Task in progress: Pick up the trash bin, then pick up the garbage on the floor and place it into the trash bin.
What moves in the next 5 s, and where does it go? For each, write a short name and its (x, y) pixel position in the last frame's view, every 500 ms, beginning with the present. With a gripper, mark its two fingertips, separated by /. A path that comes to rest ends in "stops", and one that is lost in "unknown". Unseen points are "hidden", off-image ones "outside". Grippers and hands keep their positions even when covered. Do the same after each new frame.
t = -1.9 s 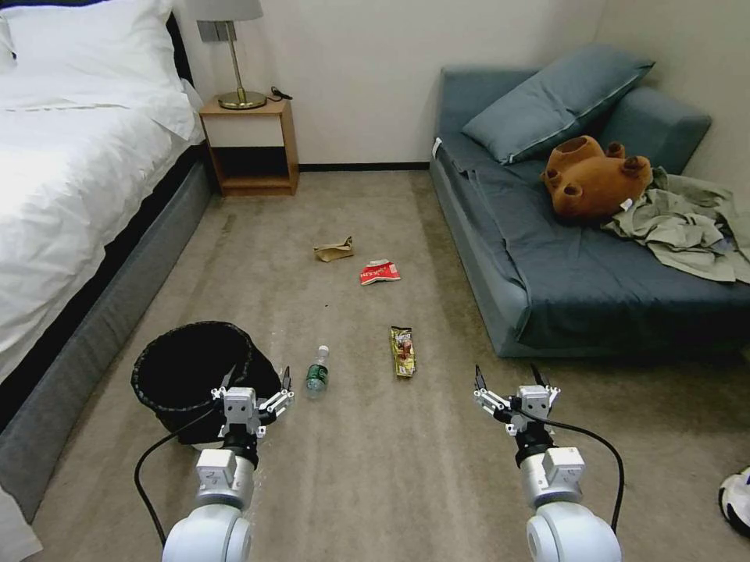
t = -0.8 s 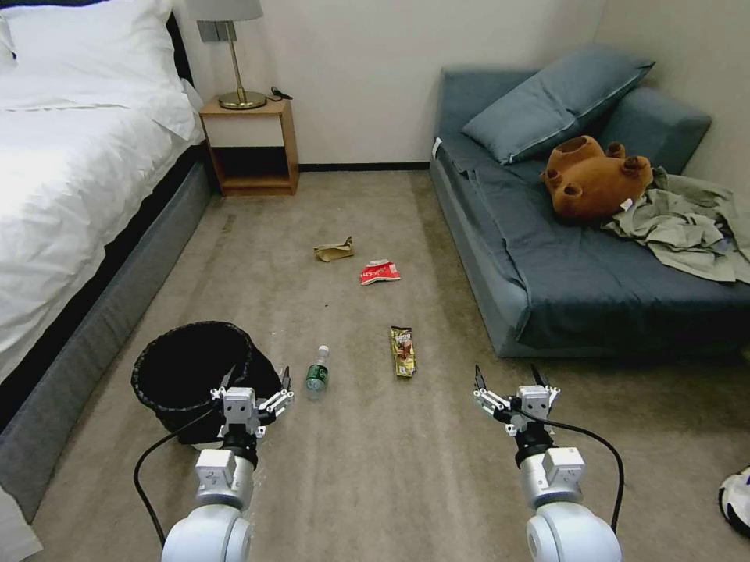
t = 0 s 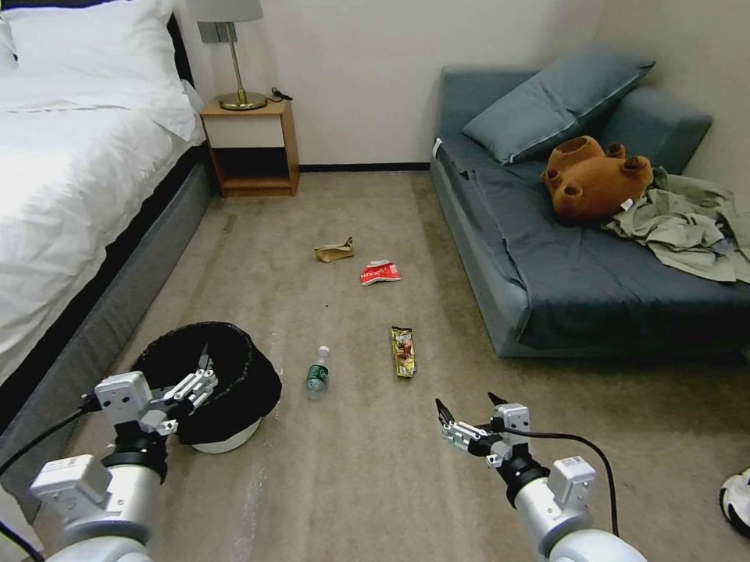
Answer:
robot's left gripper: (141, 365)/(210, 351) (132, 369)/(200, 357) (97, 367)/(166, 354) (58, 364)/(132, 352) (18, 375)/(94, 357) (49, 365)/(115, 352) (73, 357)/(131, 349) (101, 365)/(154, 358) (109, 375)/(160, 369) (124, 379)/(168, 375) (137, 375)/(153, 373)
robot's right gripper: (489, 395)/(438, 401) (491, 387)/(441, 393) (492, 391)/(442, 397) (489, 397)/(439, 403) (486, 403)/(437, 410) (481, 408)/(433, 414) (473, 407)/(427, 412) (466, 401)/(422, 407) (462, 400)/(417, 407) (456, 401)/(412, 408) (452, 401)/(408, 408)

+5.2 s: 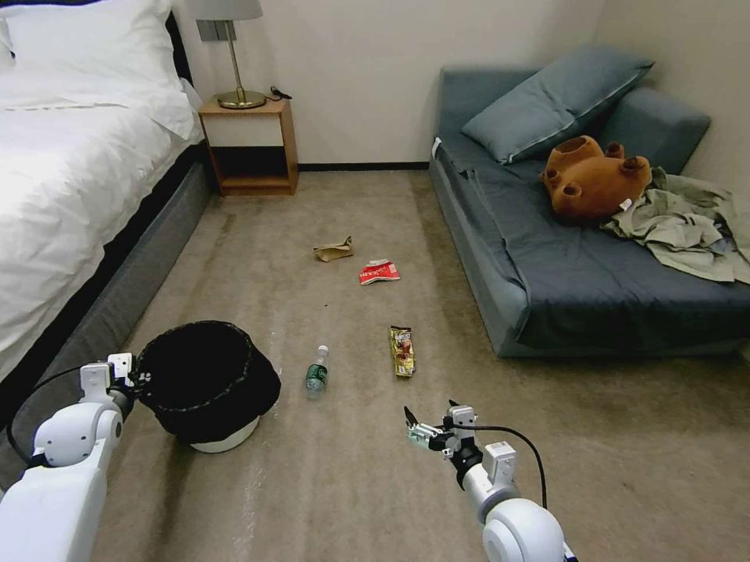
trash bin with black liner: (206, 385) (199, 372) (185, 347) (162, 313) (147, 309) (149, 317) (148, 329) (148, 330) stops
plastic bottle with green label: (318, 372) (318, 372) (318, 372) (318, 372) (318, 372) (318, 372) (316, 378) (315, 391) (314, 407) (311, 431) (307, 461)
gold snack wrapper: (403, 351) (403, 351) (403, 351) (403, 351) (403, 351) (403, 351) (403, 356) (404, 368) (406, 383) (409, 404) (411, 429)
robot's left gripper: (141, 376)/(147, 375) (139, 361)/(143, 361) (129, 325)/(132, 325) (97, 281)/(100, 281) (81, 282)/(85, 282) (84, 290)/(88, 290) (83, 300)/(86, 300) (85, 302)/(88, 302) (86, 304)/(89, 304) stops

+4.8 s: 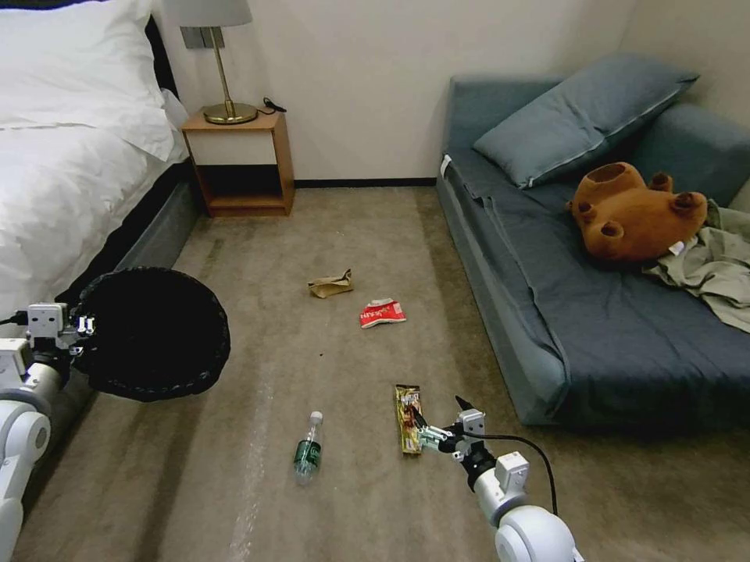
trash bin with black liner: (151, 334) (152, 336) (155, 338) (146, 347) (144, 359) (144, 366) (144, 370) (146, 375) (143, 378) (146, 380) (157, 382)
plastic bottle with green label: (308, 450) (305, 478) (300, 516) (300, 516) (300, 516) (300, 516) (300, 516) (300, 516) (301, 515) (305, 502) (312, 465)
gold snack wrapper: (410, 419) (411, 444) (415, 477) stops
robot's left gripper: (88, 307)/(91, 307) (90, 309)/(93, 309) (91, 312)/(94, 312) (84, 319)/(88, 320) (89, 325)/(92, 326) (91, 324)/(94, 324) (90, 328)/(93, 329) (94, 332)/(98, 333) (88, 335)/(91, 336) (95, 335)/(98, 336) (99, 342)/(102, 343)
robot's right gripper: (457, 398)/(414, 408) (454, 399)/(412, 409) (444, 400)/(402, 412) (398, 401)/(359, 421) (348, 439)/(311, 466) (328, 474)/(292, 506) (322, 481)/(287, 515) (310, 495)/(274, 530) (317, 500)/(283, 538) (320, 502)/(293, 534) (320, 479)/(312, 488)

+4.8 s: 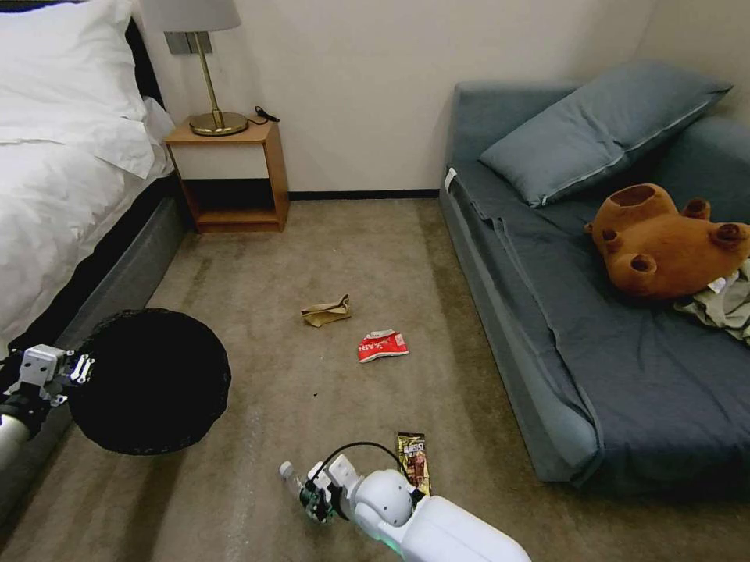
trash bin with black liner: (150, 382) (167, 384) (184, 385) (201, 386) (218, 383) (228, 385) (229, 389) (219, 395) (200, 400) stops
plastic bottle with green label: (308, 493) (319, 423) (329, 352) (313, 324) (257, 357) (257, 366) (247, 385) (225, 402) (203, 405) stops
robot's left gripper: (98, 338)/(101, 339) (102, 343)/(105, 344) (126, 345)/(129, 346) (163, 341)/(165, 342) (173, 341)/(176, 342) (181, 343)/(183, 344) (184, 349)/(186, 350) (168, 358)/(170, 359) (154, 360)/(156, 361) (145, 367)/(147, 368) (152, 366)/(155, 367)
robot's right gripper: (318, 492)/(303, 508) (328, 452)/(323, 457) (349, 382)/(343, 385) (311, 299)/(304, 302) (256, 362)/(248, 366) (264, 373)/(256, 378) (277, 372)/(246, 392) (305, 361)/(264, 388) (395, 393)/(361, 415) (420, 427)/(388, 451) (429, 442)/(397, 465)

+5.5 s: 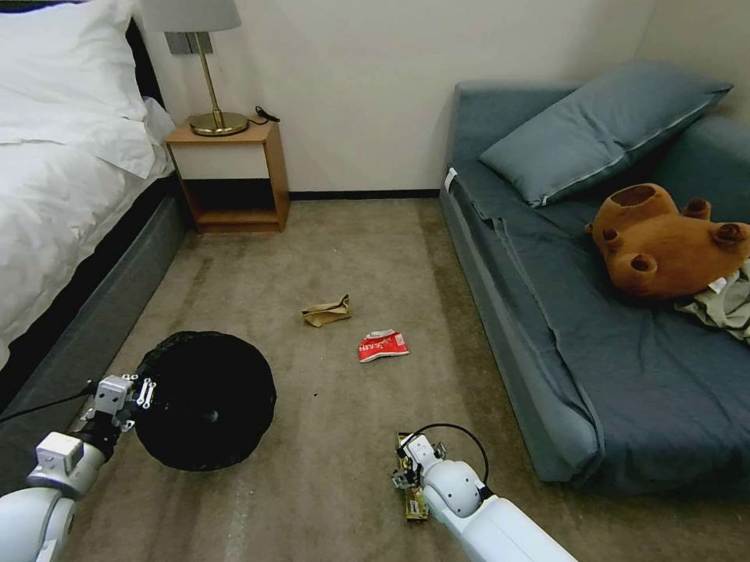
trash bin with black liner: (205, 400) (208, 404) (209, 404) (210, 404) (211, 404) (212, 403) (213, 403) (226, 399) (241, 402) (253, 406) (253, 406)
plastic bottle with green label: (207, 405) (210, 409) (211, 409) (212, 409) (212, 409) (213, 408) (214, 406) (226, 403) (243, 404) (256, 407) (256, 407)
gold snack wrapper: (415, 477) (417, 475) (421, 472) (425, 467) (425, 466) (426, 454) (427, 439) (369, 394) (306, 377) (266, 388) (251, 403)
robot's left gripper: (157, 361)/(160, 361) (160, 364)/(163, 365) (161, 364)/(163, 365) (164, 363)/(166, 364) (164, 363)/(167, 364) (163, 363)/(165, 364) (167, 362)/(170, 363) (179, 361)/(181, 362) (192, 360)/(195, 361) (211, 366)/(213, 367) (213, 367)/(215, 368)
robot's right gripper: (428, 448)/(396, 470) (423, 454)/(401, 469) (414, 463)/(409, 466) (415, 463)/(412, 465) (415, 464)/(414, 464) (414, 456)/(414, 456) (412, 429)/(412, 429) (377, 372)/(377, 372) (289, 355)/(289, 355) (248, 374)/(248, 374) (258, 392)/(258, 393)

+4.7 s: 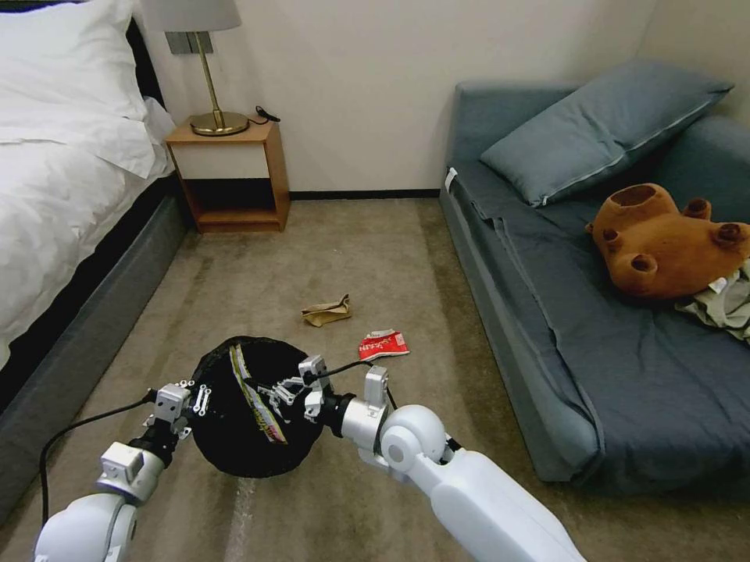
trash bin with black liner: (257, 406) (251, 406) (245, 406) (236, 405) (212, 399) (189, 392) (188, 391) (187, 390) (186, 392) stops
plastic bottle with green label: (259, 407) (255, 407) (251, 407) (243, 405) (221, 401) (199, 396) stops
gold snack wrapper: (257, 396) (247, 408) (237, 421) (226, 430) (205, 425) (184, 420) (184, 419) (184, 419) (183, 419) stops
robot's left gripper: (213, 366)/(215, 367) (213, 366)/(215, 367) (206, 364)/(208, 365) (192, 369)/(194, 369) (161, 359)/(164, 359) (138, 362)/(140, 362) (136, 355)/(138, 356) (130, 359)/(133, 359) (132, 363)/(135, 363) (127, 368)/(130, 368) (132, 370)/(135, 370)
robot's right gripper: (248, 380)/(248, 381) (264, 392)/(258, 397) (277, 391)/(251, 413) (336, 353)/(300, 381) (425, 336)/(387, 352) (460, 367)/(424, 381) (450, 383)/(413, 396) (450, 393)/(413, 406) (456, 396)/(419, 409) (450, 395)/(413, 409) (449, 394)/(413, 408)

